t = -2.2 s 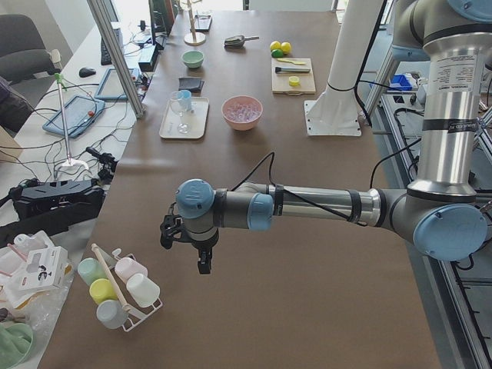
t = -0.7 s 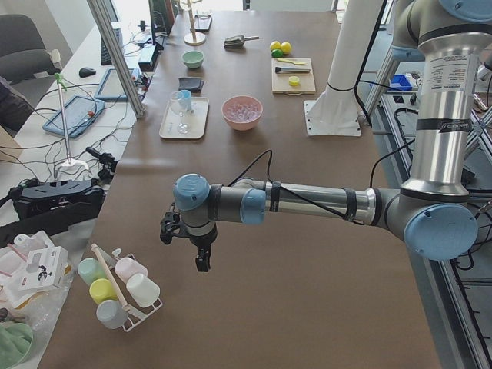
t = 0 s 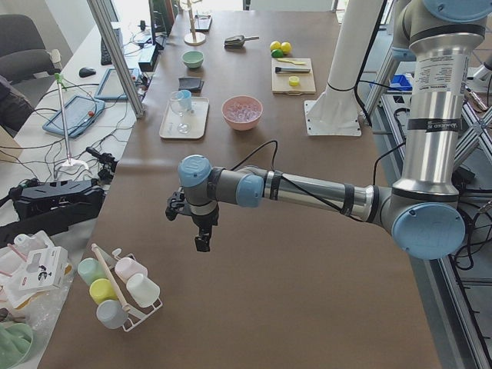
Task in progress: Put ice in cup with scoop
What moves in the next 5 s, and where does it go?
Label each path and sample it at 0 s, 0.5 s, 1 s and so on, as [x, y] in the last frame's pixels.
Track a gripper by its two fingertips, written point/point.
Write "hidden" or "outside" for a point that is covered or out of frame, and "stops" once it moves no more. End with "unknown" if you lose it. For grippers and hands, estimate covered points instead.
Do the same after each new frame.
robot's left gripper: [207, 250]/[215, 226] [206, 226]/[220, 206] [213, 190]/[232, 177] [220, 161]/[241, 155] [231, 144]/[251, 143] [237, 136]/[257, 137] [243, 135]/[261, 137] [245, 133]/[263, 135] [241, 136]/[259, 136] stops
robot's right gripper: [249, 13]/[251, 8] [250, 19]/[251, 13] [252, 26]/[253, 20] [253, 33]/[253, 26] [254, 38]/[254, 32] [255, 42]/[255, 36] [255, 43]/[255, 38] [256, 43]/[256, 39] stops

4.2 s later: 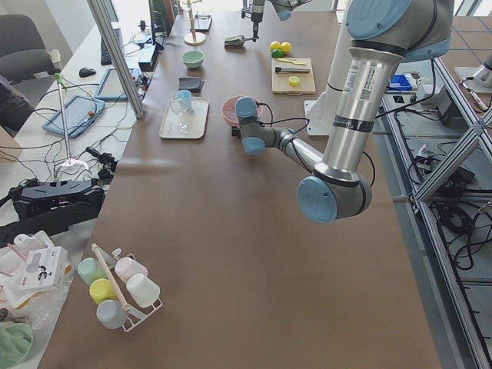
metal scoop: [238, 41] [237, 38] [236, 35] [235, 32] [233, 29] [232, 29] [233, 35] [234, 41] [235, 48] [237, 57] [239, 66]
robot's right gripper: [256, 44]/[256, 41] [257, 44]/[257, 42] [257, 41]/[257, 39] [256, 30]/[255, 29] [254, 24]/[252, 23] [251, 22]/[248, 21] [249, 22]/[246, 21] [246, 24]/[243, 23] [244, 35]/[241, 34] [244, 40]/[241, 39] [246, 45]/[243, 44]

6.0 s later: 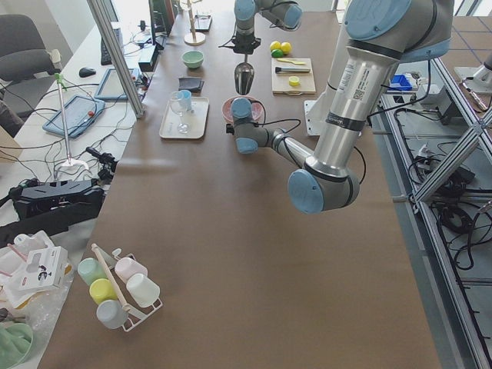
metal scoop: [244, 77] [243, 82] [242, 87] [241, 91] [240, 94] [240, 97] [240, 100] [241, 102] [242, 104] stops
robot's right gripper: [250, 52]/[246, 52] [248, 59]/[244, 59] [248, 64]/[244, 63] [247, 68]/[243, 68] [246, 72]/[242, 72] [246, 75]/[242, 75] [246, 81]/[242, 81] [246, 84]/[242, 84] [245, 89]/[241, 88] [247, 92]/[243, 92] [250, 93]/[246, 93]

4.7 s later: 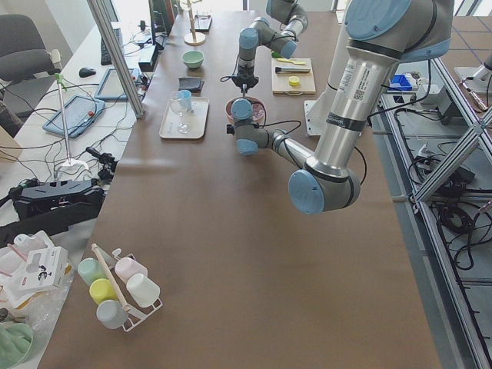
metal scoop: [243, 106] [246, 104] [244, 99] [239, 92] [225, 79] [212, 66] [199, 67] [186, 69] [187, 72] [190, 74] [191, 75]
robot's left gripper: [234, 134]/[252, 133] [234, 134]/[252, 134] [234, 134]/[252, 134] [234, 134]/[252, 134] [234, 134]/[252, 134] [233, 132]/[251, 131] [234, 138]/[253, 136] [229, 153]/[248, 149] [219, 176]/[238, 165] [216, 210]/[231, 190] [215, 252]/[223, 226]
robot's right gripper: [248, 93]/[244, 93] [252, 93]/[248, 92] [251, 90]/[247, 90] [249, 84]/[245, 84] [242, 69]/[239, 68] [232, 59]/[230, 57] [219, 60]/[217, 58] [210, 62]/[207, 60] [209, 61]/[206, 59] stops

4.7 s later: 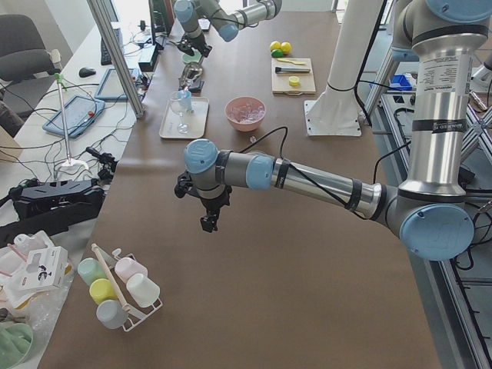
metal scoop: [191, 75] [191, 75] [191, 75] [189, 73] [196, 61] [212, 41] [223, 31] [228, 32] [229, 34] [230, 36] [231, 37]
robot's left gripper: [215, 229]/[226, 206] [215, 264]/[222, 237] [216, 274]/[221, 245] [216, 276]/[221, 248] [215, 277]/[220, 248] [215, 277]/[220, 248] [214, 276]/[219, 247] [214, 275]/[219, 247] stops
robot's right gripper: [209, 59]/[206, 57] [208, 58]/[205, 57] [206, 56]/[203, 55] [204, 55]/[201, 54] [209, 47]/[206, 45] [231, 32]/[229, 31] [247, 30]/[247, 28] [250, 35]/[250, 34] [250, 38]/[251, 36] stops

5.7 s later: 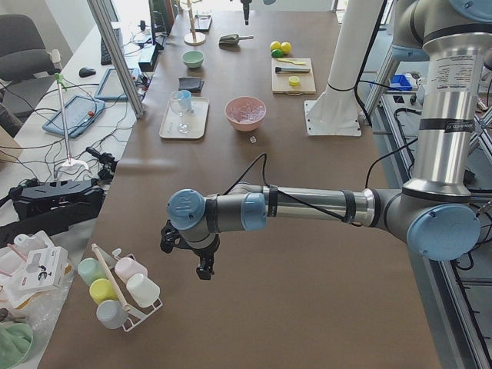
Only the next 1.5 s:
robot's right gripper: [249, 26]/[249, 20] [250, 11]/[248, 4] [247, 7]/[245, 1] [247, 7]/[245, 1]

